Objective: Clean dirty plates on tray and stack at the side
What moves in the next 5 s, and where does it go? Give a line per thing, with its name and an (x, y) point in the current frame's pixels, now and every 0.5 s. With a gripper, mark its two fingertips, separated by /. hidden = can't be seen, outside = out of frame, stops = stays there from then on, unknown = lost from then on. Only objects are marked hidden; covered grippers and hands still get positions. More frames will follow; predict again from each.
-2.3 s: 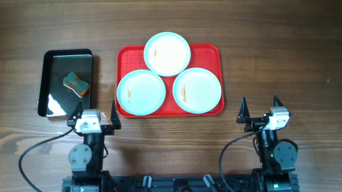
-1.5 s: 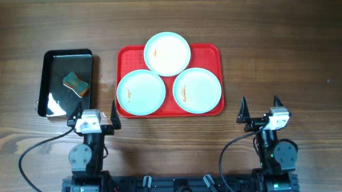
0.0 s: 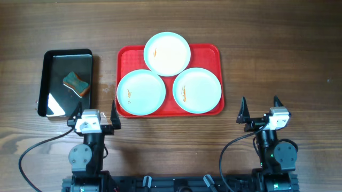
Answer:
robot's left gripper: (81, 103)/(111, 102) (81, 103)/(111, 102) (81, 103)/(111, 102) (81, 103)/(111, 102) (81, 103)/(111, 102) (81, 103)/(111, 102) (81, 103)/(111, 102) (81, 103)/(111, 102) (82, 103)/(112, 102) (135, 111)/(154, 138) (122, 98)/(144, 121)

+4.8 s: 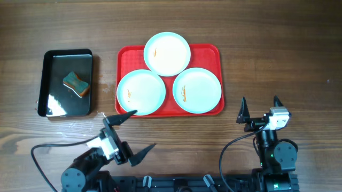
green and orange sponge: (76, 84) hidden hidden (76, 84) (76, 84) (77, 87) (77, 89) stops
robot's left gripper: (135, 114)/(153, 144) (101, 78)/(125, 79) (63, 74)/(87, 57) (58, 85)/(72, 72) (65, 89)/(78, 78) (75, 86)/(77, 83) (66, 98)/(84, 82) (76, 94)/(83, 87) (70, 99)/(87, 82) (65, 87)/(76, 76) (62, 91)/(80, 75)

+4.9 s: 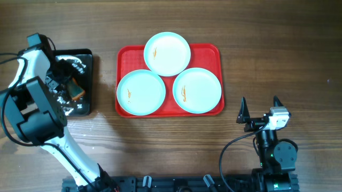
green and orange sponge: (74, 89) (75, 91) (72, 87) (60, 69) (57, 77) (52, 69) (54, 62) (57, 62) (63, 73) (72, 80) (91, 54)
robot's left gripper: (63, 87)/(77, 74) (68, 94)/(80, 83) (74, 89)/(74, 89) (55, 61)/(56, 61) (52, 68)/(52, 68) (43, 61)/(43, 61) (61, 80)/(61, 80) (46, 53)/(46, 53) (43, 47)/(43, 47) (62, 70)/(62, 69) (95, 55)/(95, 55)

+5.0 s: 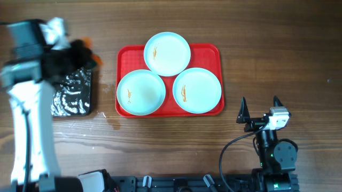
green and orange sponge: (91, 54) (150, 83) (150, 91) (150, 91) (151, 91) (150, 93) (150, 96) (145, 94) (140, 93) stops
robot's left gripper: (95, 55)/(95, 55) (152, 80)/(152, 80) (144, 88)/(157, 84) (148, 87)/(157, 85) (147, 87)/(155, 86) (152, 92)/(152, 92) (150, 93)/(150, 93) (142, 90)/(142, 90) (139, 90)/(139, 90) stops
robot's right gripper: (244, 98)/(274, 96) (244, 98)/(274, 96) (244, 98)/(274, 96) (244, 98)/(274, 96) (244, 98)/(274, 96) (244, 98)/(274, 96) (244, 98)/(274, 96) (230, 106)/(245, 96) (224, 83)/(241, 77) (175, 68)/(184, 65) (156, 77)/(168, 74)

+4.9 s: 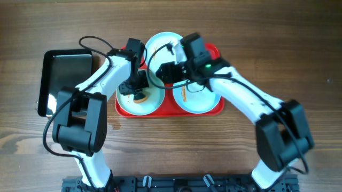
green and orange sponge: (139, 94) (139, 94) (138, 94) (144, 92) (148, 91) (139, 94) (133, 97) (134, 96) (133, 93) (132, 90) (129, 87)
robot's left gripper: (138, 90)/(138, 90) (137, 91)/(137, 91) (137, 91)/(137, 91) (142, 88)/(142, 88) (150, 88)/(150, 88) (141, 93)/(141, 93) (122, 95)/(122, 95) (138, 92)/(138, 92) (139, 96)/(139, 96) (120, 95)/(120, 95) (124, 81)/(124, 81)
robot's right gripper: (157, 74)/(170, 71) (158, 78)/(167, 76) (159, 84)/(164, 83) (162, 84)/(162, 84) (161, 86)/(161, 86) (162, 86)/(163, 86) stops

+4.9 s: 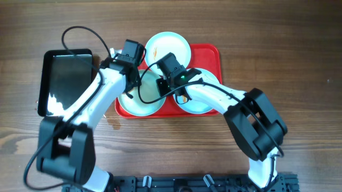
green and orange sponge: (130, 87) (125, 89) (124, 96) (123, 101) (123, 100) (128, 95) (135, 97) (137, 98) (136, 94) hidden hidden
light blue plate: (142, 93) (151, 79) (158, 73) (161, 73) (158, 85) (151, 91) (149, 92) (149, 95) stops
robot's left gripper: (124, 81)/(124, 81) (122, 83)/(122, 83) (120, 92)/(120, 92) (120, 95)/(120, 95) (120, 95)/(120, 95) (124, 91)/(124, 91) (137, 94)/(137, 94) (132, 94)/(132, 94) (130, 87)/(130, 87) (129, 86)/(129, 86) (126, 87)/(126, 87)
robot's right gripper: (164, 86)/(164, 86) (171, 70)/(171, 69) (181, 60)/(181, 60) (176, 62)/(176, 61) (178, 67)/(178, 66) (172, 81)/(172, 81) (170, 85)/(171, 85) (173, 89)/(174, 89) stops

